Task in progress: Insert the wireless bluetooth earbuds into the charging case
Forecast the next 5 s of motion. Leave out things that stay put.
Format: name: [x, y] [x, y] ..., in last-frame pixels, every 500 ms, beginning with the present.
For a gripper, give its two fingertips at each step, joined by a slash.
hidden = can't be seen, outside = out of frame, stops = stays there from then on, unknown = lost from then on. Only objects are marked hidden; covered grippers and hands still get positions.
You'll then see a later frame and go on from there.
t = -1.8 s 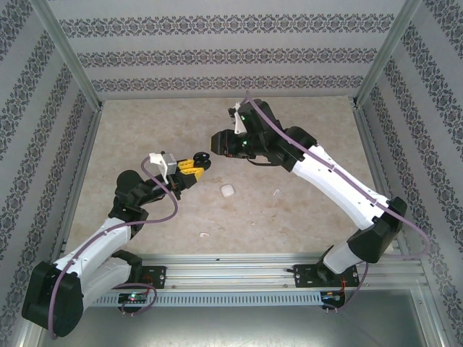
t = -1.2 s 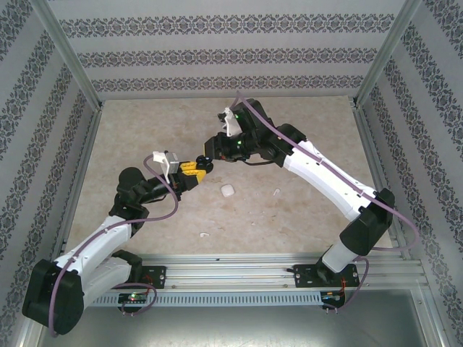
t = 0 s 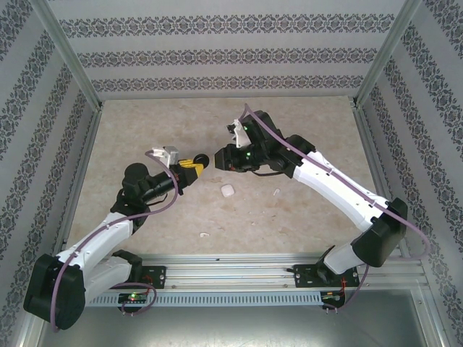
black charging case: [201, 161] [194, 174] [186, 187] [184, 189] [184, 189] [184, 189] [184, 189] [184, 189] hidden hidden hidden
white charging case: [227, 190] [227, 190] [227, 190] [227, 190] [227, 190] [227, 190] [228, 191] [229, 186] [231, 173] hidden hidden
robot's left gripper: [199, 163]/[200, 165] [194, 176]/[196, 176] [184, 188]/[187, 187] [177, 186]/[184, 185] [174, 185]/[182, 184] [176, 183]/[184, 183] [175, 181]/[183, 181] [176, 184]/[183, 185] [188, 176]/[194, 178] [211, 172]/[217, 178] [224, 161]/[229, 167]
robot's right gripper: [215, 164]/[219, 165] [223, 177]/[231, 177] [227, 189]/[239, 188] [221, 188]/[237, 186] [219, 189]/[235, 186] [220, 190]/[236, 185] [222, 193]/[236, 189] [225, 193]/[235, 191] [226, 172]/[236, 172] [227, 154]/[237, 155] [225, 156]/[234, 158]

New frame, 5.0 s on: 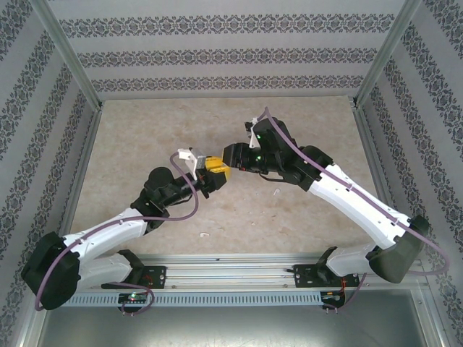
robot's left gripper: [224, 161]/[229, 167] [229, 159]/[231, 162] [228, 156]/[232, 160] [228, 153]/[233, 158] [228, 152]/[231, 155] [224, 149]/[226, 152] [223, 151]/[224, 154] [223, 151]/[223, 153] [222, 150]/[222, 152] [219, 151]/[219, 155] [207, 150]/[207, 157]
robot's right gripper: [225, 156]/[234, 158] [223, 156]/[233, 158] [223, 153]/[232, 156] [221, 153]/[230, 155] [218, 151]/[229, 155] [224, 146]/[237, 151] [233, 139]/[242, 141] [225, 142]/[230, 143] [219, 146]/[222, 147] [219, 148]/[221, 148] [222, 149]/[223, 148]

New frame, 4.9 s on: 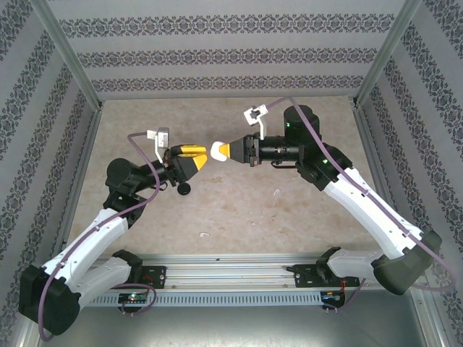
white charging case: [219, 151] [216, 154] [215, 155] [215, 157] [210, 160] [202, 163] [177, 175] [171, 183] stops
robot's left gripper: [205, 150]/[206, 156] [214, 153]/[213, 157] [214, 156]/[214, 158] [213, 157]/[213, 158] [211, 161]/[212, 162] [200, 165]/[201, 166] [177, 178]/[178, 178] [171, 186]/[172, 185] stops
robot's right gripper: [222, 149]/[224, 148] [218, 154]/[220, 152] [217, 154]/[218, 152] [216, 153]/[218, 151] [217, 151]/[222, 149] [221, 152]/[228, 151] [208, 213]/[216, 207] [197, 238]/[204, 228] [200, 239]/[206, 230] [201, 238]/[205, 231] [209, 227]/[211, 224]

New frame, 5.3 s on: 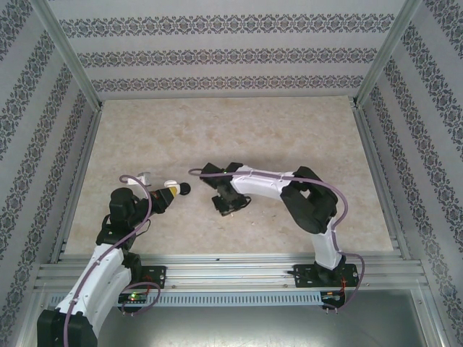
white charging case: [171, 187] [179, 181] [194, 174] [203, 170] [205, 168] [205, 168] [206, 168] [206, 168] [208, 174] [210, 179] [212, 184]
white earbud: [231, 213] hidden hidden hidden hidden hidden hidden hidden hidden hidden [210, 183]
robot's left gripper: [172, 190]/[173, 189] [180, 185]/[181, 186] [192, 175]/[193, 177] [204, 170]/[205, 172] [204, 171]/[205, 173] [204, 171]/[205, 173] [205, 171]/[206, 173] [206, 172]/[206, 174] [204, 173]/[205, 175] [205, 181]/[206, 183] [211, 187]/[212, 189]
robot's right gripper: [227, 212]/[231, 211] [232, 202]/[236, 202] [222, 167]/[226, 167] [206, 162]/[209, 160] [203, 162]/[206, 161] [201, 163]/[205, 162] [201, 167]/[206, 165] [201, 168]/[212, 165] [221, 150]/[234, 150] [267, 173]/[279, 177] [271, 187]/[284, 191]

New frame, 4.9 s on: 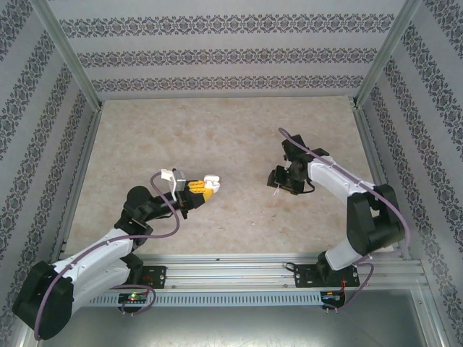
white charging case: [212, 184] [214, 185] [215, 186] [215, 186] [215, 186] [215, 186] [215, 187] [215, 187] [217, 182] [218, 176] [220, 170]
white earbud: [209, 183] [211, 184] [212, 185] [212, 185] [212, 185] [212, 186] [212, 186] [213, 186] [214, 182] [216, 176] [217, 171]
white earbud: [276, 192] [276, 192] [276, 191] [276, 189] [276, 189] [277, 189] [278, 190] [280, 183] [265, 179] [246, 176] [227, 173]
robot's left gripper: [210, 187]/[211, 188] [212, 187]/[213, 189] [213, 188]/[214, 190] [213, 188]/[214, 190] [213, 189]/[214, 191] [213, 190]/[214, 191] [213, 190]/[214, 192] [213, 190]/[214, 192] [219, 182]/[220, 184] [221, 175]/[222, 177] [219, 172]/[220, 174]
robot's right gripper: [272, 185]/[284, 190] [271, 188]/[281, 192] [267, 184]/[276, 186] [267, 187]/[277, 187] [264, 190]/[273, 186] [269, 191]/[277, 186] [272, 192]/[277, 189] [276, 184]/[279, 183] [266, 165]/[269, 165] [235, 166]/[237, 167] [223, 163]/[225, 164]

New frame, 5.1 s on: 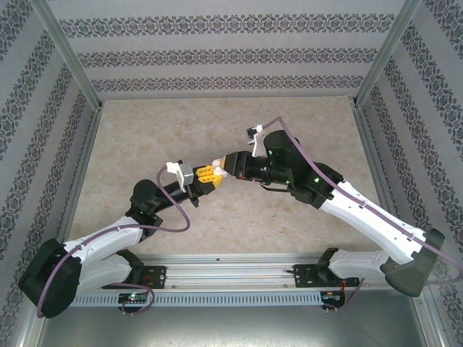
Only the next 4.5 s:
white charging case: [220, 168] [219, 168] [219, 168] [216, 170] [221, 176] [225, 177] [224, 176] [222, 173] stops
robot's left gripper: [219, 171]/[220, 174] [218, 171]/[220, 173] [218, 171]/[219, 173] [214, 174]/[215, 176] [221, 179]/[222, 182] [223, 180]/[224, 182] [223, 180]/[223, 182] [222, 178]/[222, 180] [218, 171]/[219, 172] [218, 173]/[220, 173]
robot's right gripper: [222, 163]/[225, 163] [220, 164]/[225, 165] [224, 165]/[233, 168] [237, 150]/[247, 153] [229, 157]/[233, 159] [225, 165]/[229, 166] [225, 166]/[228, 167] [226, 169]/[229, 170] [239, 174]/[243, 174] [263, 178]/[272, 179]

